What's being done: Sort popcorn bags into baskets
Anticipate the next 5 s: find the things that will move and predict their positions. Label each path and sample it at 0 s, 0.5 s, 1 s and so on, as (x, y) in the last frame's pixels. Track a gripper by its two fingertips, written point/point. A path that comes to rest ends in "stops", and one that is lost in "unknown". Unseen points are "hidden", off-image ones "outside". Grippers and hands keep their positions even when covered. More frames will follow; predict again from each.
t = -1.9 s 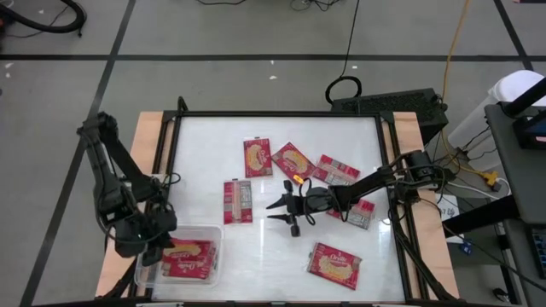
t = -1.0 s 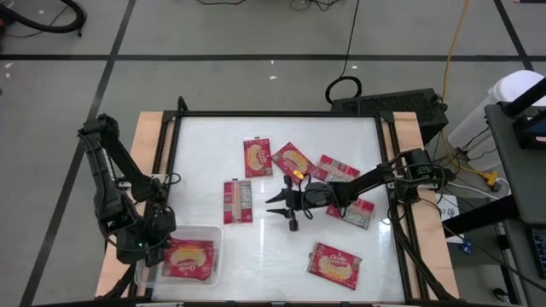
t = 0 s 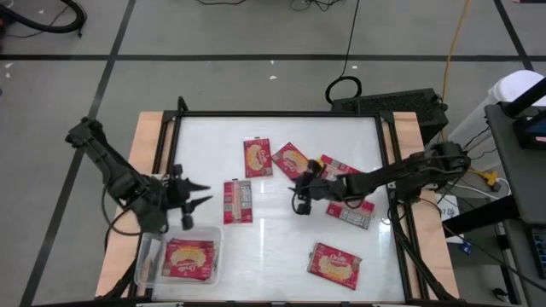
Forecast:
red popcorn bag: (293, 163) (293, 163) (293, 163) (293, 163) (290, 162) (285, 164) (283, 164) (282, 164) (282, 164) (288, 174) (295, 186)
robot's left gripper: (211, 187)/(213, 196) (233, 175)/(236, 182) (249, 179)/(251, 187) (259, 186)/(260, 194) (259, 185)/(260, 193) (259, 181)/(261, 189) (259, 180)/(261, 188) (272, 176)/(275, 183) (275, 171)/(278, 177) (272, 168)/(275, 174) (276, 181)/(278, 187)
robot's right gripper: (290, 186)/(291, 180) (301, 170)/(304, 165) (302, 165)/(307, 158) (305, 167)/(312, 160) (300, 169)/(307, 162) (297, 167)/(297, 167) (295, 180)/(295, 180) (293, 185)/(294, 182) (286, 185)/(288, 175) (287, 203)/(287, 202) (311, 216)/(310, 214)

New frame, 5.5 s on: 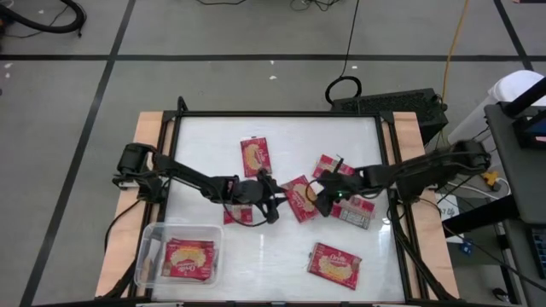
red popcorn bag: (302, 199) (303, 199) (297, 200) (295, 201) (294, 202) (293, 202) (293, 204) (288, 203) (282, 200) (270, 192) (260, 187)
robot's left gripper: (287, 192)/(289, 198) (286, 192)/(288, 198) (282, 193)/(284, 199) (280, 195)/(282, 201) (282, 197)/(283, 204) (277, 185)/(278, 193) (277, 190)/(277, 197) (285, 182)/(286, 198) (286, 191)/(287, 200) (280, 190)/(280, 192) (253, 180)/(254, 181)
robot's right gripper: (313, 203)/(318, 196) (311, 201)/(318, 194) (302, 203)/(307, 197) (297, 199)/(299, 196) (297, 198)/(297, 197) (300, 200)/(300, 200) (302, 203)/(302, 202) (297, 203)/(297, 203) (294, 201)/(294, 201) (294, 197)/(294, 190) (292, 196)/(294, 184)

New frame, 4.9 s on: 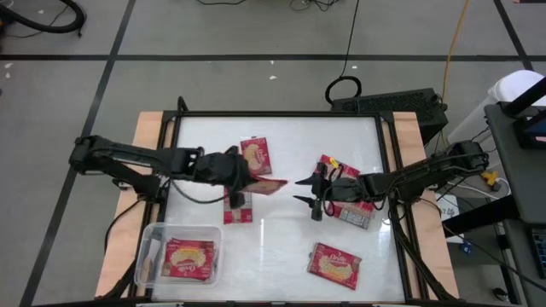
red popcorn bag: (260, 185) (258, 194) (257, 197) (255, 199) (255, 199) (255, 195) (254, 192) (229, 201) (200, 214) (190, 234) (188, 248)
robot's left gripper: (257, 178)/(257, 180) (250, 188)/(250, 190) (244, 194)/(244, 196) (242, 192)/(242, 196) (238, 183)/(239, 196) (250, 184)/(251, 193) (247, 188)/(247, 190) (227, 194)/(227, 195) (188, 207)/(187, 209) (178, 228)/(178, 230) (180, 245)/(180, 247)
robot's right gripper: (293, 195)/(295, 183) (283, 201)/(285, 188) (273, 200)/(275, 188) (267, 198)/(267, 197) (267, 198)/(267, 198) (266, 193)/(266, 193) (266, 190)/(266, 189) (266, 193)/(266, 185) (268, 196)/(268, 187) (272, 199)/(272, 190) (272, 202)/(272, 193)

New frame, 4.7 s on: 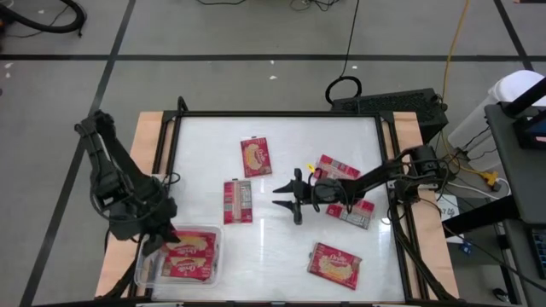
red popcorn bag: (189, 244) (188, 252) (189, 258) (190, 265) stops
robot's left gripper: (180, 239)/(180, 241) (179, 247)/(178, 249) (178, 248)/(177, 251) (180, 245)/(180, 251) (202, 211)/(201, 219) (221, 186)/(222, 194) (233, 181)/(234, 188) (234, 176)/(235, 183) (234, 172)/(236, 178) (237, 172)/(238, 179) (256, 178)/(258, 185)
robot's right gripper: (272, 201)/(273, 193) (272, 202)/(272, 193) (272, 202)/(272, 193) (272, 202)/(272, 193) (273, 191)/(275, 183) (293, 179)/(296, 171) (321, 182)/(325, 174) (318, 181)/(322, 170) (319, 180)/(323, 173) (312, 177)/(312, 177) (306, 178)/(306, 177)

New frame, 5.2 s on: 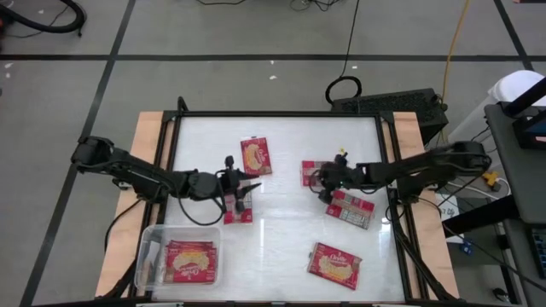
red popcorn bag with nutrition label: (323, 174) (323, 174) (315, 171) (308, 169) (308, 169) (308, 169) (307, 169) (305, 168) (303, 166) stops
robot's left gripper: (260, 177)/(261, 184) (259, 172)/(261, 178) (259, 173)/(261, 179) (259, 176)/(261, 183) (259, 173)/(261, 180) (259, 170)/(261, 176) (259, 169)/(261, 175) (259, 168)/(261, 175) (259, 168)/(261, 175) (263, 172)/(265, 179) (280, 177)/(282, 187)
robot's right gripper: (316, 178)/(317, 177) (337, 183)/(344, 176) (329, 189)/(337, 183) (320, 190)/(324, 181) (331, 184)/(330, 173) (328, 181)/(326, 171) (325, 180)/(322, 173) (327, 182)/(323, 175) (318, 181)/(318, 180) (309, 179)/(309, 179) (306, 174)/(306, 174)

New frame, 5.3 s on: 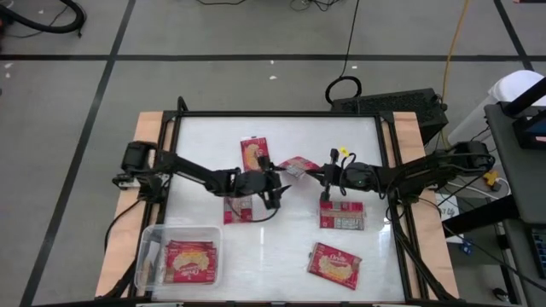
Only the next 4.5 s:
red popcorn bag with nutrition label: (298, 168) (295, 166) (292, 165) (274, 160) (270, 165) (271, 171) (276, 178) (286, 181) (285, 186) (280, 182)
robot's left gripper: (287, 169)/(290, 185) (291, 165)/(292, 171) (286, 166)/(286, 167) (268, 160)/(268, 162) (265, 168)/(265, 169) (265, 171)/(265, 173) (257, 165)/(258, 176) (260, 160)/(262, 172) (277, 165)/(279, 178) (260, 158)/(261, 168)
robot's right gripper: (305, 172)/(305, 172) (304, 171)/(304, 171) (307, 170)/(307, 167) (306, 175)/(308, 169) (289, 179)/(292, 168) (281, 179)/(281, 178) (288, 187)/(288, 186) (303, 187)/(303, 187) (301, 193)/(301, 192) (295, 184)/(295, 183)

